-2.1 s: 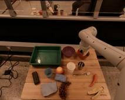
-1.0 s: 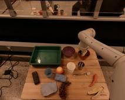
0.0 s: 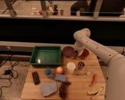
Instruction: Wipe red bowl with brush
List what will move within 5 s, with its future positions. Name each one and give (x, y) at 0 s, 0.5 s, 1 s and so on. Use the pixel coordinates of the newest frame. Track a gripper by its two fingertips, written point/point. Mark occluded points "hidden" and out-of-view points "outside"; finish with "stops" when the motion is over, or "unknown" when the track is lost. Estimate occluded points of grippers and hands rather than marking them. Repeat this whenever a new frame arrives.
black dish brush: (78, 53) (78, 53) (78, 53) (79, 54) (81, 54) (83, 54) (83, 53) (80, 53) (79, 53) (81, 53) (84, 54)
robot's right gripper: (78, 54)/(77, 53) (77, 54)/(77, 54) (78, 55)/(77, 54) (79, 55)/(78, 55) (80, 55)/(80, 55) (83, 56)/(82, 55) (82, 55)/(82, 54) (80, 54)/(79, 53) (78, 54)/(77, 54) (81, 55)/(80, 54) (84, 55)/(84, 54)

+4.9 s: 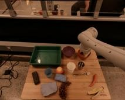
black dish brush: (84, 54) (87, 55) (89, 56) (90, 58) (91, 59) (91, 61) (91, 61) (92, 63) (91, 65) (90, 67) (89, 69)
robot's right gripper: (83, 55)/(83, 54) (87, 56)/(86, 55) (88, 57)/(87, 56) (90, 59)/(89, 59) (90, 60)/(89, 60) (90, 61)/(90, 61) (90, 62)/(90, 62) (91, 64)/(90, 63) (91, 66)/(91, 65) (90, 68)/(90, 67) (89, 69)/(88, 69)

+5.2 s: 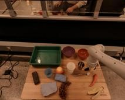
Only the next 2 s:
black dish brush: (89, 69) (88, 70) (87, 71) (86, 73) (86, 73)
robot's right gripper: (89, 70)/(87, 68) (92, 73)/(85, 65) stops

